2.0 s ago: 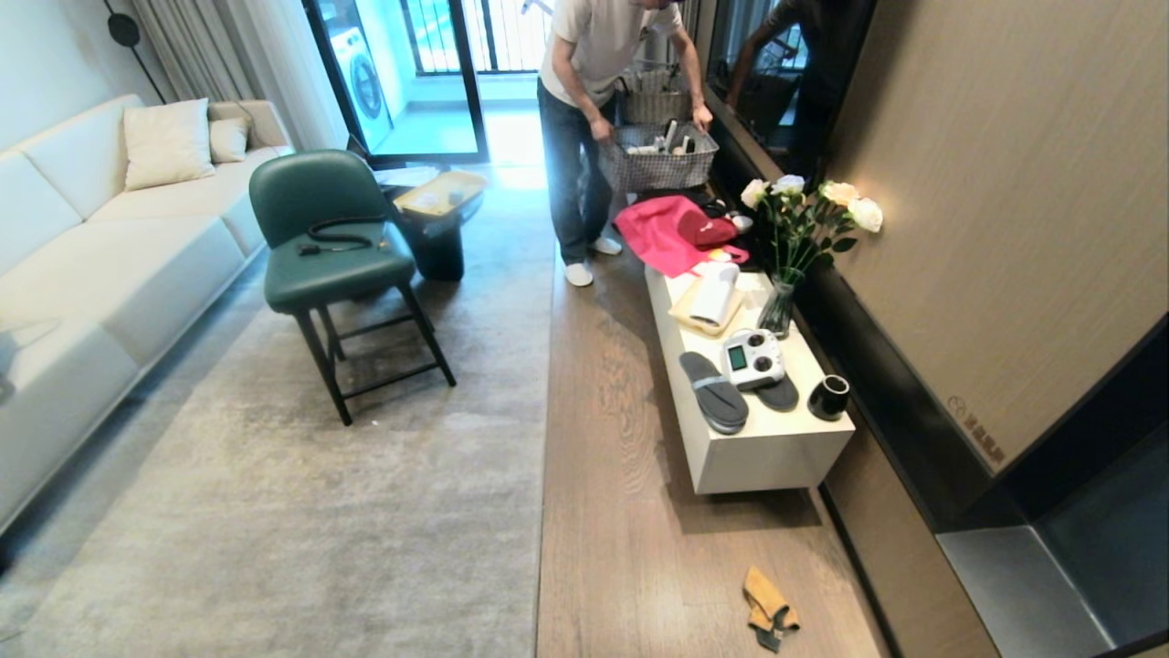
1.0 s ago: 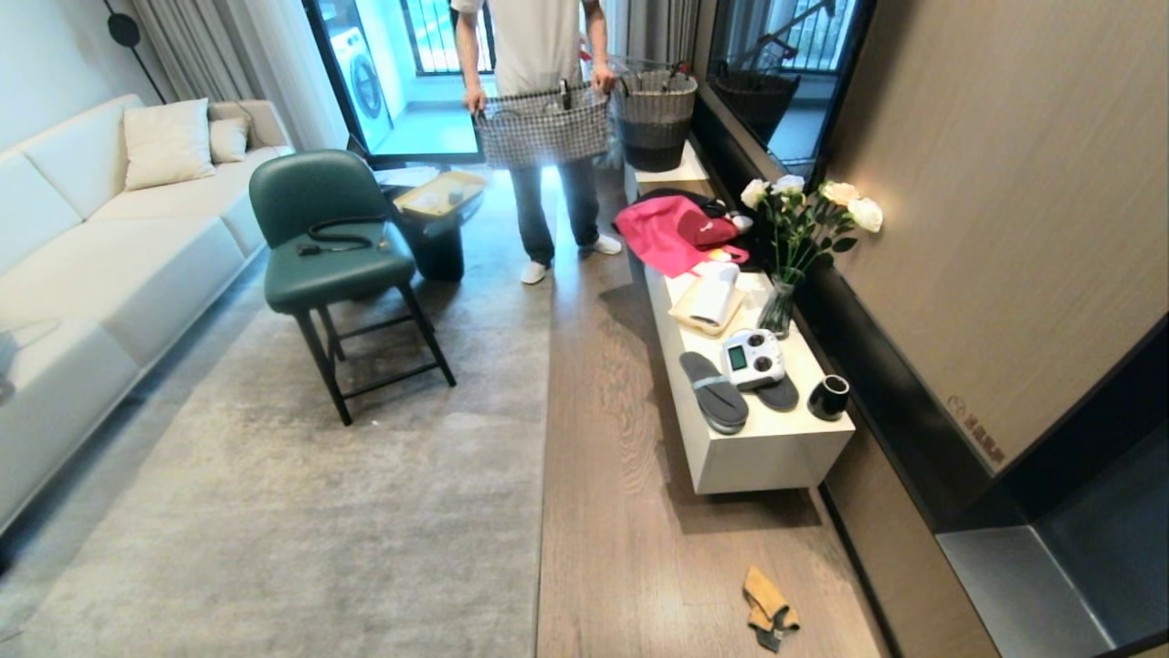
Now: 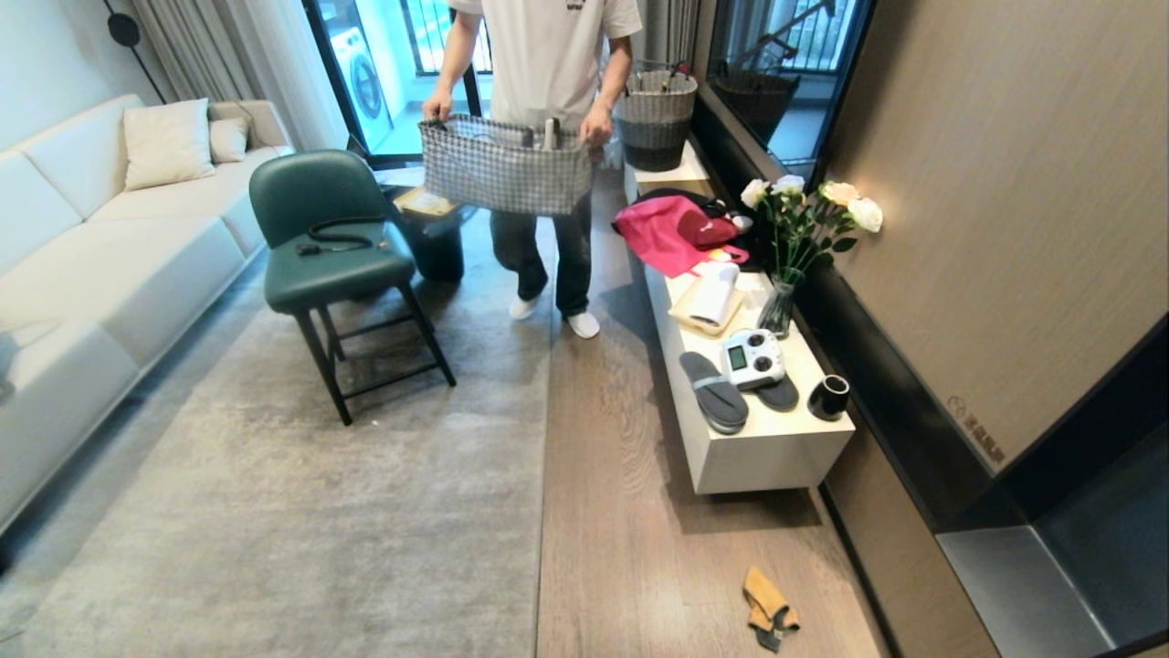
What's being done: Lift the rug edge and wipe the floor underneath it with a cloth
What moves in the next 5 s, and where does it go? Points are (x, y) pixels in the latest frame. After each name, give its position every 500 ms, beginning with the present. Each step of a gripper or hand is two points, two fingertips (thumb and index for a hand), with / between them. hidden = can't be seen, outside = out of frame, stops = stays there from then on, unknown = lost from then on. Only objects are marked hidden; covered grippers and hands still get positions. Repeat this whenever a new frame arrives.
checkered fabric basket: (508, 164) (410, 233) (313, 302) (189, 407) (48, 536) hidden hidden hidden hidden hidden hidden
yellow and gray cloth: (769, 609) (770, 607) (772, 606) (774, 602) (777, 597) (782, 591) (791, 579) (799, 567) (808, 558) (817, 548) (818, 545)
hand on the left: (446, 113)/(435, 122) (354, 159)/(338, 168) (263, 205)/(241, 214) outside outside outside outside outside outside outside outside
hand on the right: (583, 135)/(592, 146) (468, 211)/(480, 225) (353, 288)/(368, 303) outside outside outside outside outside outside outside outside

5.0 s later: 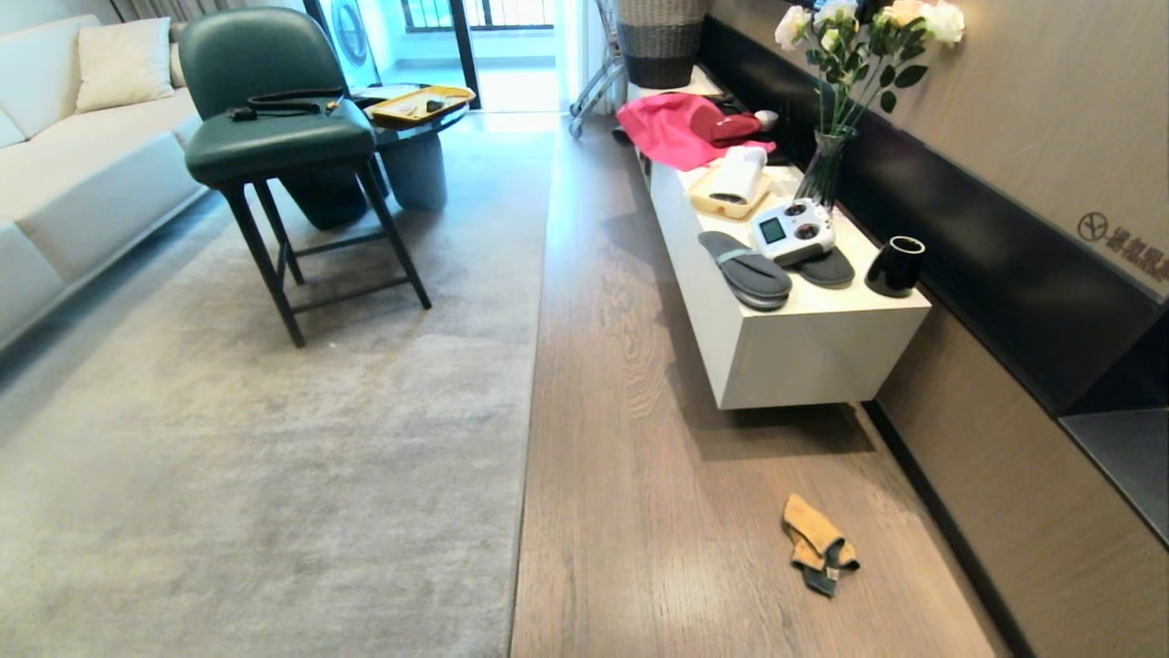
yellow and gray cloth: (818, 545) (820, 543) (820, 543) (820, 543) (820, 543) (820, 543) (820, 543) (822, 532) (825, 509) (830, 482) (837, 456)

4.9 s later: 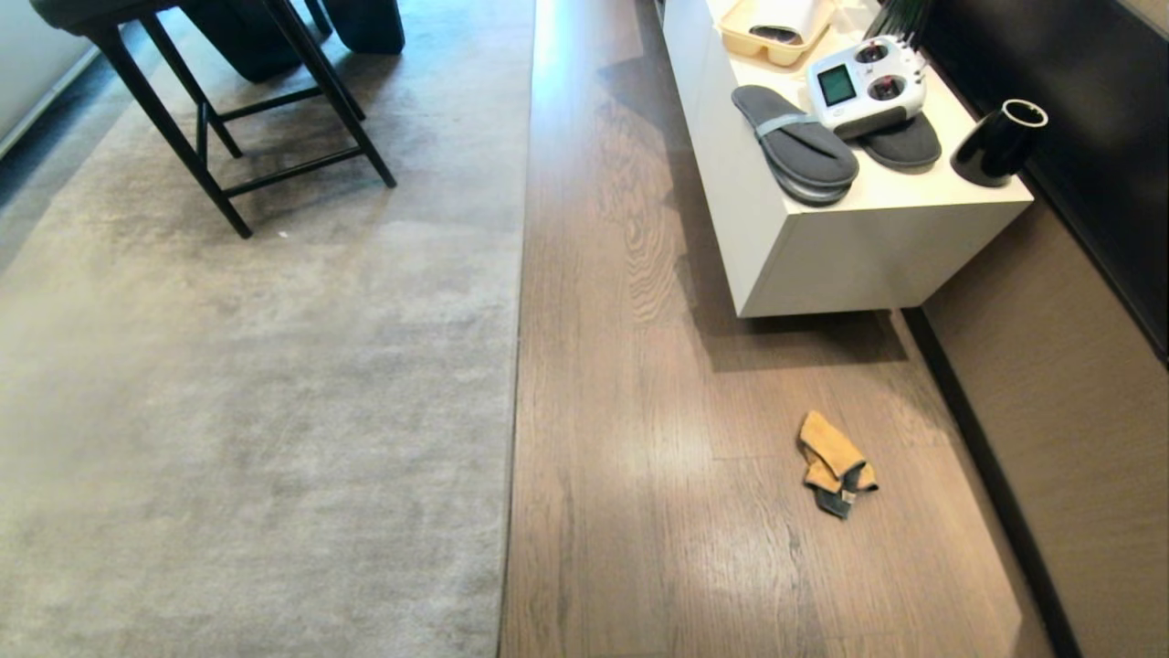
yellow and gray cloth: (835, 462) (845, 439) (858, 414) (874, 390) (891, 367) (914, 343) (942, 319) (980, 295) (994, 287) (1002, 283) (1008, 280)

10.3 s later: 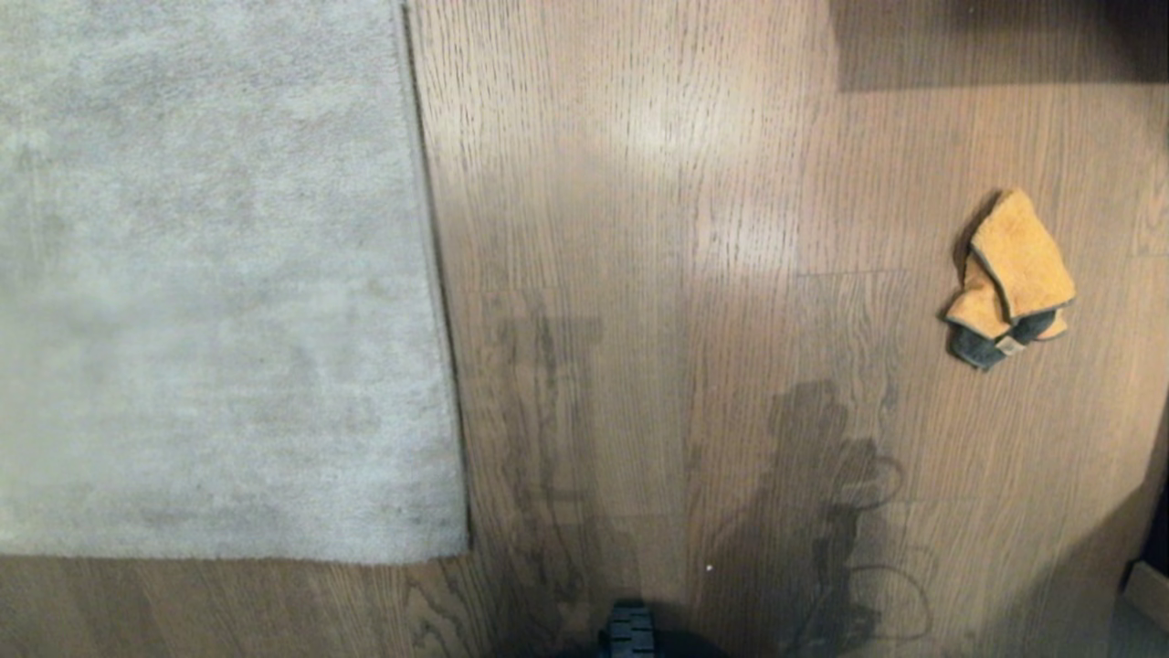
right gripper: outside outside outside (1098, 507)/(1156, 488) (1039, 437)/(1124, 419) (1019, 364)/(1113, 354) (1003, 307)/(1101, 303) (997, 295)/(1088, 294) (983, 297)/(1052, 291) (976, 299)/(1028, 291) (988, 300)/(1011, 293)

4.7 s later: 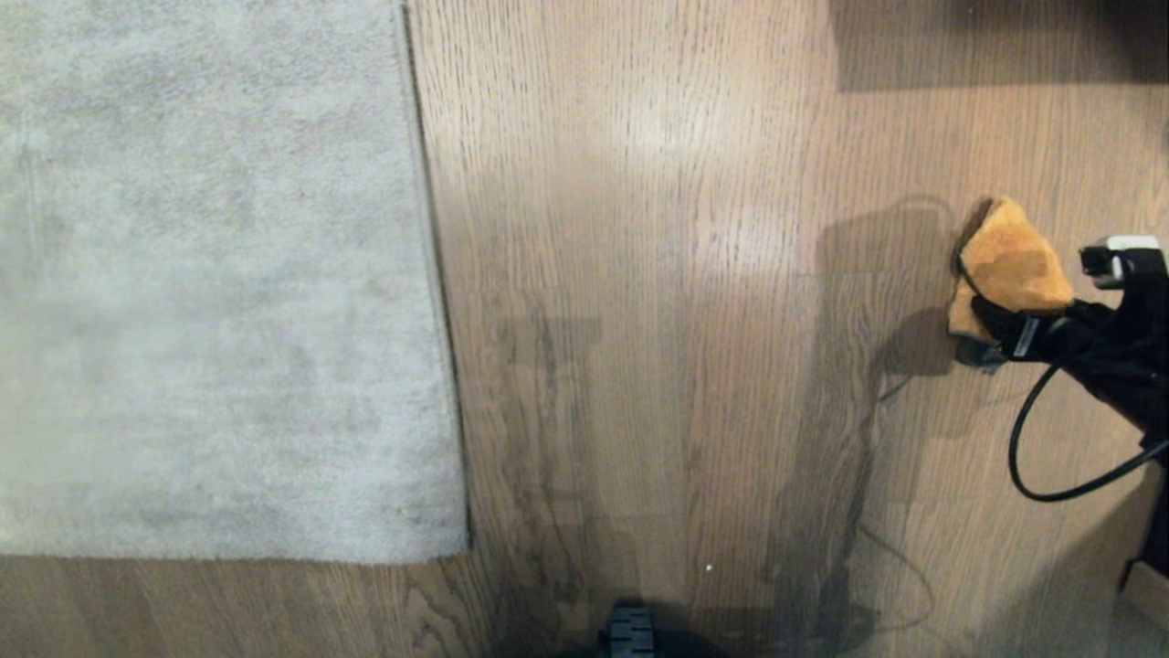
yellow and gray cloth: (1006, 285) (1014, 281) (1012, 280) (1043, 293) (1074, 304) (1103, 311) (1113, 333) (1113, 373) (1130, 478) (1133, 577) (1145, 606)
right gripper: (974, 300)/(1021, 291) (994, 300)/(1007, 294) (999, 302)/(1010, 296) (1025, 316)/(1038, 311) (1054, 329)/(1067, 324) (1084, 338)/(1097, 333) (1096, 362)/(1109, 357) (1098, 406)/(1111, 400) (1124, 517)/(1137, 510) outside outside

